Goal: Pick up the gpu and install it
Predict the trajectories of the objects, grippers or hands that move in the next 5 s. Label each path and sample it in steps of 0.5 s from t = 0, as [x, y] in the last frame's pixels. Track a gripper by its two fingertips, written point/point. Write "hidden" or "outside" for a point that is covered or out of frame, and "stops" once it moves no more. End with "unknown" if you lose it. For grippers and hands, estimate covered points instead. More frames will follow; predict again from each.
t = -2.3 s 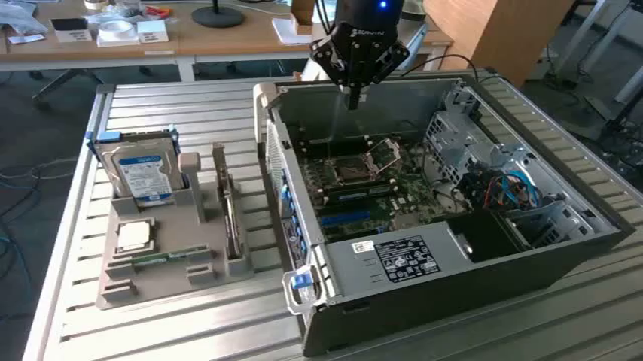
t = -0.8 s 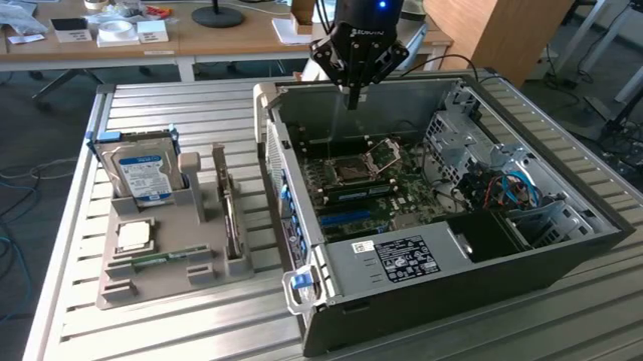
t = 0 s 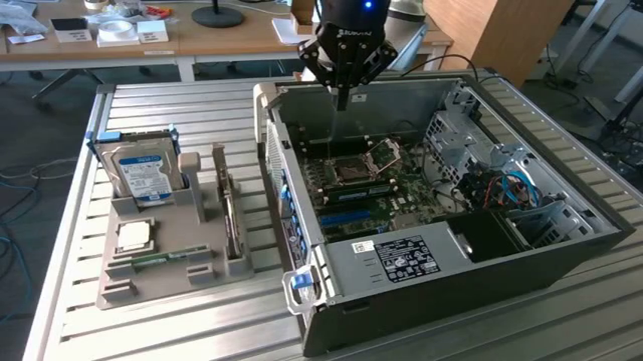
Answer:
gripper: [340, 108]/[340, 108] [333, 109]/[333, 109] [323, 110]/[323, 110] [314, 112]/[313, 112] [303, 114]/[302, 114] [292, 117]/[291, 117] [280, 120]/[280, 120] [269, 122]/[269, 122] [258, 123]/[257, 123] [247, 124]/[247, 124] [238, 124]/[238, 125]

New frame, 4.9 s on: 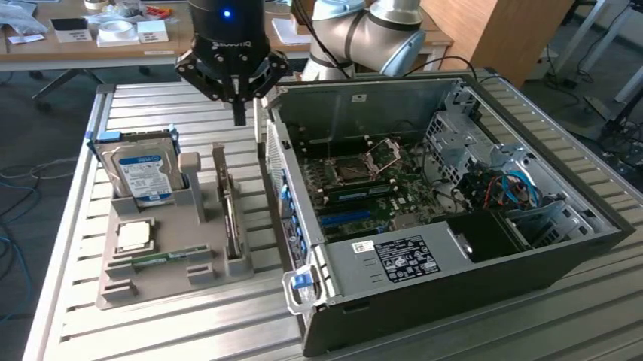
gripper: [240, 124]/[240, 124] [235, 125]/[234, 125] [228, 126]/[227, 126] [226, 126]/[225, 126] [225, 125]/[224, 125] [222, 124]/[221, 125] [221, 126]/[221, 126] [222, 131]/[222, 131] [223, 138]/[223, 138] [224, 145]/[224, 145] [225, 150]/[225, 150]

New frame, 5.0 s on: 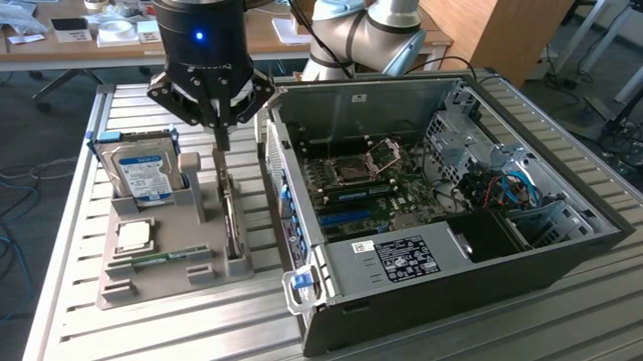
gripper: [225, 150]/[225, 150] [225, 152]/[224, 152] [220, 152]/[219, 152] [219, 153]/[218, 153] [218, 153]/[218, 153] [216, 153]/[215, 153] [216, 153]/[215, 153] [216, 153]/[215, 153] [216, 153]/[215, 153] [222, 153]/[209, 154] [229, 152]/[202, 154]

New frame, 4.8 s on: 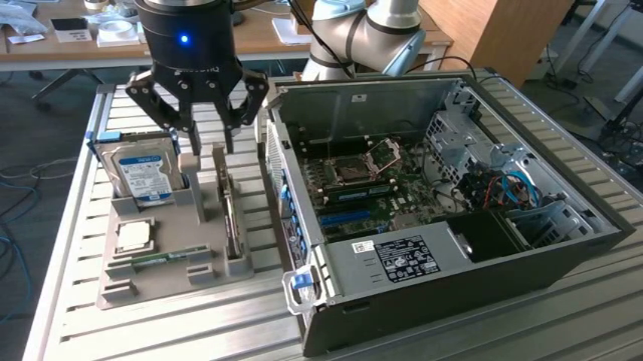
gripper: [229, 152]/[202, 154] [231, 152]/[199, 154] [231, 153]/[199, 155] [232, 158]/[200, 160] [232, 158]/[200, 160] [232, 161]/[201, 163] [233, 165]/[202, 167] [233, 167]/[203, 169] [233, 169]/[203, 171] [234, 173]/[204, 176] [234, 175]/[204, 177]

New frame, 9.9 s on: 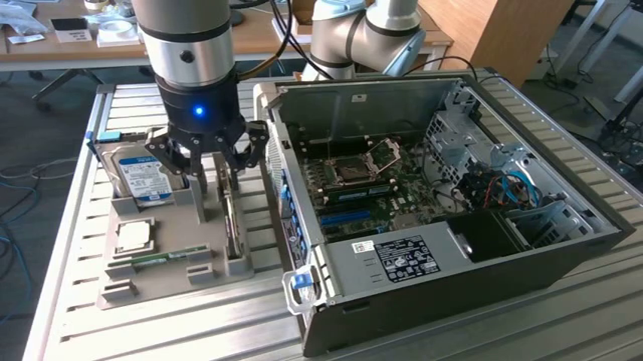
gripper: [236, 188]/[207, 192] [236, 189]/[208, 193] [237, 193]/[209, 196] [237, 194]/[209, 197] [237, 196]/[210, 199] [238, 196]/[210, 199] [239, 198]/[211, 202] [239, 201]/[212, 204] stops

